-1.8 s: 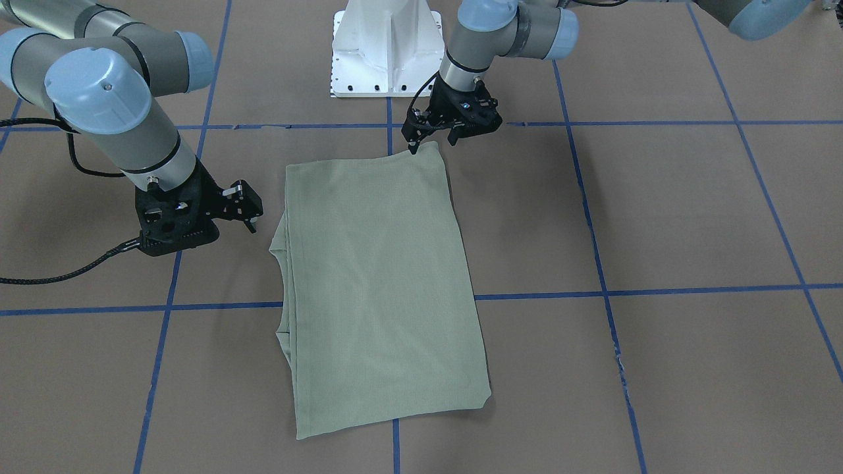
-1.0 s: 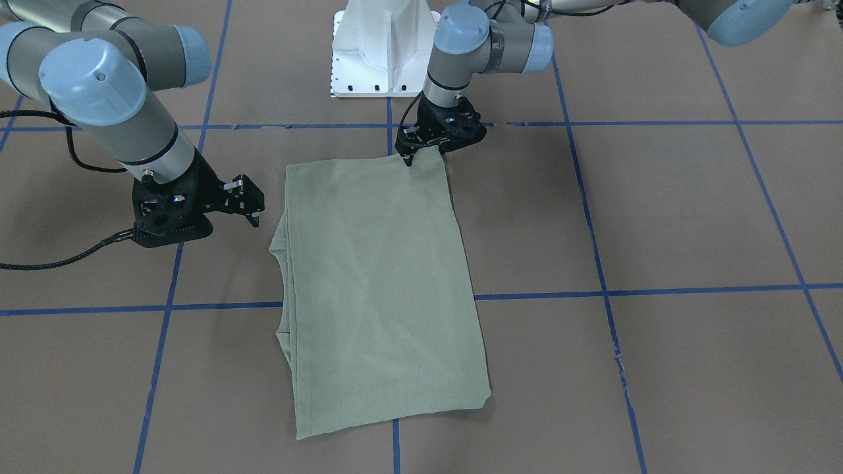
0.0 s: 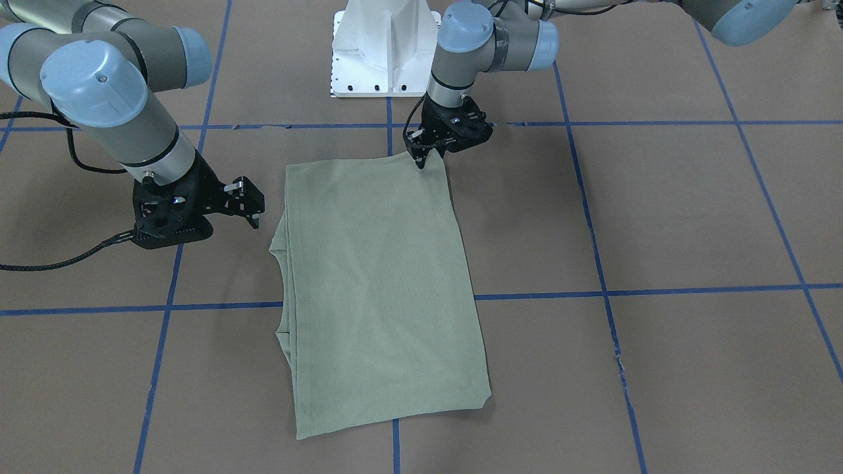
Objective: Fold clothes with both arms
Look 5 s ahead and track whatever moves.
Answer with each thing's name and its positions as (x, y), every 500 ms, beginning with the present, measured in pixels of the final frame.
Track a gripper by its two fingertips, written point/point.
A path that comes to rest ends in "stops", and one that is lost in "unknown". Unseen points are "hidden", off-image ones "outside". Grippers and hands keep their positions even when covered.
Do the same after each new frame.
green shirt: (377, 291) (377, 288) (378, 286) (379, 283) (380, 279) (381, 276) (381, 274) (382, 273) (382, 271) (382, 266) (383, 260)
robot's left gripper: (437, 161)/(419, 167) (436, 160)/(421, 166) (429, 155)/(427, 155) (428, 144)/(427, 144) (428, 141)/(426, 142) (426, 138)/(424, 139) stops
robot's right gripper: (256, 225)/(202, 236) (255, 226)/(201, 237) (256, 226)/(201, 235) (289, 202)/(239, 204) (316, 172)/(272, 165) (329, 160)/(289, 150) (331, 163)/(293, 152) (329, 168)/(290, 157) (328, 169)/(291, 158) (320, 165)/(308, 162) (323, 161)/(320, 160)

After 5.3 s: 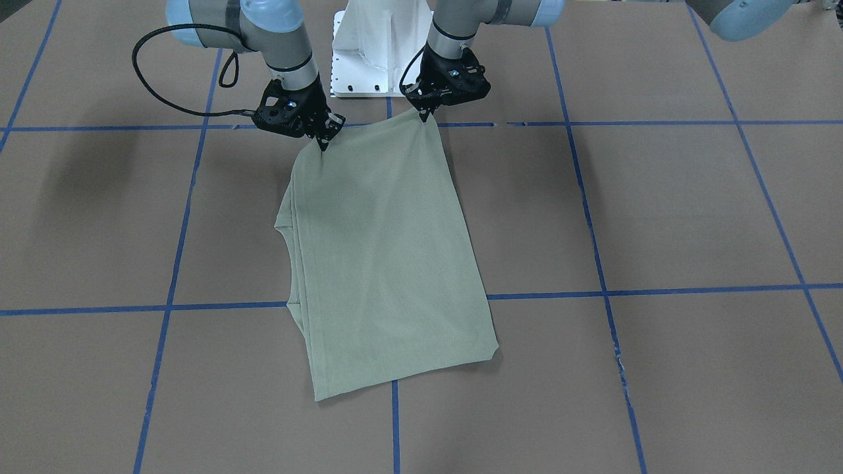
green shirt: (383, 255) (388, 221) (392, 187) (395, 196) (398, 215) (401, 233) (403, 241) (404, 247) stops
robot's left gripper: (425, 123)/(423, 124) (431, 71)/(429, 71) (435, 48)/(433, 48) (445, 100)/(442, 101) (451, 169)/(449, 169) (458, 213)/(456, 214) (510, 284)/(493, 290) (560, 310)/(513, 323) (579, 297)/(529, 301) (595, 292)/(544, 294) (595, 292)/(544, 294)
robot's right gripper: (324, 152)/(321, 152) (327, 98)/(324, 98) (342, 74)/(339, 73) (348, 124)/(345, 123) (352, 188)/(349, 188) (362, 234)/(359, 233) (359, 293)/(338, 281) (345, 327)/(306, 303) (366, 305)/(324, 286) (377, 291)/(337, 273) (362, 290)/(347, 283)

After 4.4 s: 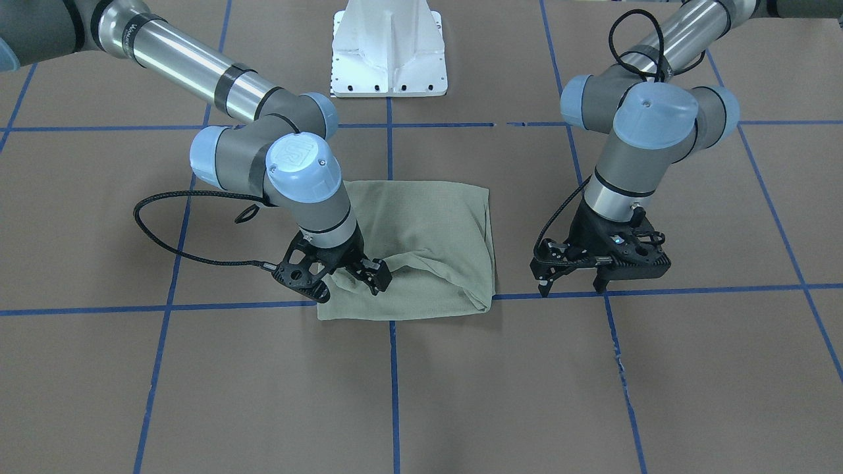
robot's left gripper: (595, 292)/(544, 295) (595, 292)/(544, 294) (594, 292)/(543, 294) (594, 291)/(543, 294) (595, 287)/(544, 288) (642, 250)/(590, 246) (763, 221)/(704, 212) outside/(833, 186) outside outside outside
robot's right gripper: (378, 291)/(337, 272) (367, 291)/(342, 279) (348, 292)/(347, 292) (338, 302)/(332, 298) (345, 310)/(308, 288) (256, 274)/(205, 257) (125, 234)/(65, 226) outside outside outside outside

